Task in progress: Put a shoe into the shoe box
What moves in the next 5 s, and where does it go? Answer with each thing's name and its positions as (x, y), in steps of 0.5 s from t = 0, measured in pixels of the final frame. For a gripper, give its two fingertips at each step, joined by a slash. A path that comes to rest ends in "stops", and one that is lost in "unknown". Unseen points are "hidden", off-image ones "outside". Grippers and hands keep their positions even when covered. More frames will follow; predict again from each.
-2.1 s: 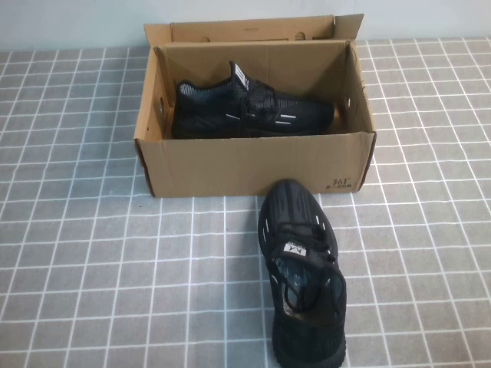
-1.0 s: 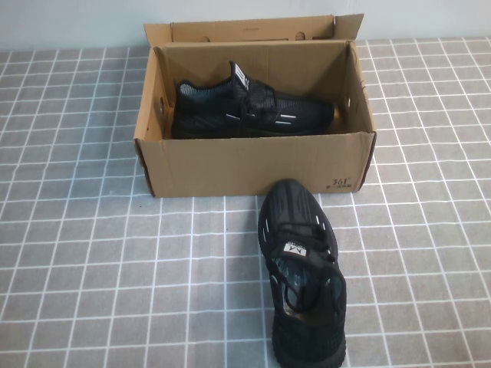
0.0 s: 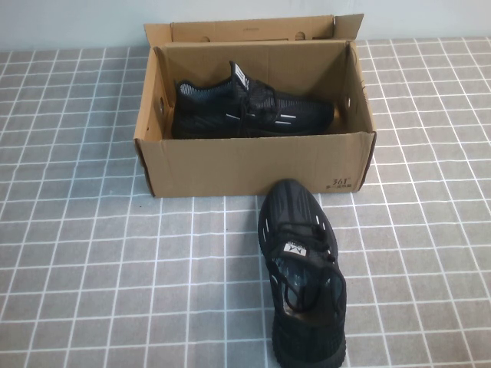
black sneaker: (303, 274) (303, 274) (303, 274) (303, 274) (303, 274) (303, 274) (302, 275) (302, 276) (310, 270) (350, 247) (346, 249)
robot's right gripper: outside outside outside outside (357, 237)/(357, 237) (295, 291)/(303, 261) (298, 257)/(307, 219) (291, 255)/(297, 237) (295, 255)/(295, 254) (347, 191)/(348, 190) (352, 175)/(353, 173)

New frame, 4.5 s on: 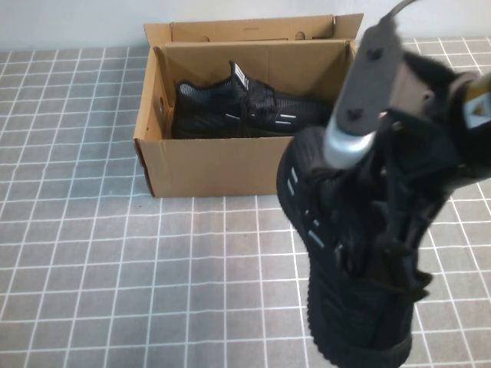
black sneaker: (350, 247) (346, 249) (342, 250) (337, 245) (338, 231) (345, 215) (350, 216) (357, 232) (369, 227) (371, 223) (373, 220)
robot's left gripper: outside outside outside (23, 287)/(23, 287) (122, 160)/(122, 160) (210, 140)/(210, 140) (245, 97)/(245, 97) (274, 138)/(274, 139) (269, 100)/(273, 145) (323, 123)/(316, 179) (332, 142)/(323, 196)
robot's right gripper: (347, 191)/(348, 190) (352, 175)/(353, 173) (345, 178)/(346, 177) (334, 183)/(334, 181) (335, 161)/(336, 159) (338, 159)/(338, 157) (344, 136)/(345, 134) (331, 154)/(331, 152) (361, 140)/(360, 138) (356, 137)/(356, 136) (344, 164)/(343, 162)

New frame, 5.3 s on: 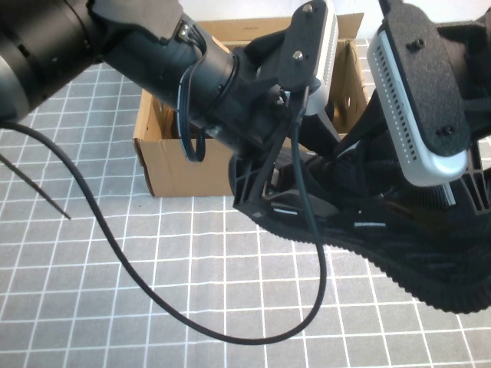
black sneaker: (374, 218) (372, 205) (358, 192) (328, 155) (302, 89) (275, 69) (272, 86) (263, 102) (261, 123) (262, 131) (264, 130)
robot's left gripper: (342, 158)/(335, 204) (344, 175)/(342, 185) (327, 180)/(327, 183) (312, 141)/(312, 143) (282, 75)/(282, 77) (264, 58)/(265, 59) (267, 74)/(268, 76) (262, 90)/(262, 92) (263, 119)/(263, 120) (267, 131)/(267, 132) (278, 111)/(278, 112)
robot's right gripper: (343, 159)/(343, 157) (341, 147)/(341, 145) (347, 157)/(350, 119) (478, 122)/(489, 102) outside outside outside outside stops

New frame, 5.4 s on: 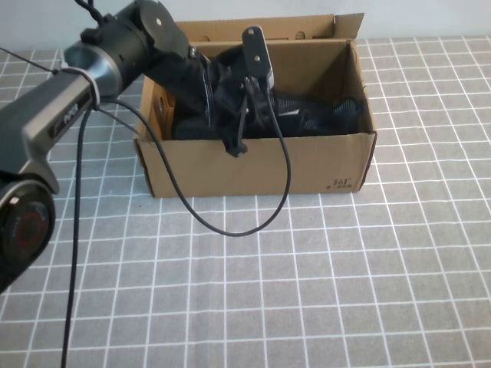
black sneaker: (265, 129) (265, 132) (262, 138) stops
robot's left gripper: (273, 132)/(273, 133) (273, 136)/(274, 139) (277, 50)/(287, 77) (280, 40)/(281, 41) outside outside (4, 194)/(5, 194) (34, 306)/(35, 307) (79, 365)/(79, 365) stops

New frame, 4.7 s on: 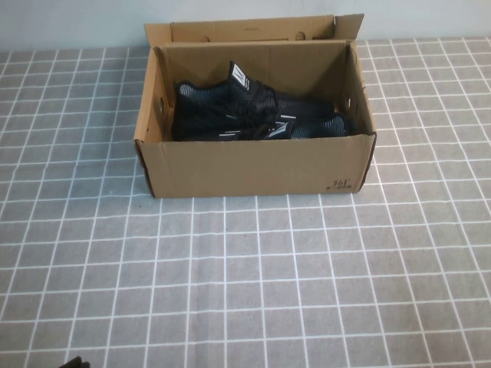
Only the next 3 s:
robot's left gripper: (80, 366)/(80, 366) (80, 366)/(80, 366) (80, 366)/(80, 366) (78, 364)/(78, 364) (6, 323)/(6, 324) (20, 349)/(20, 349) (20, 349)/(20, 349)

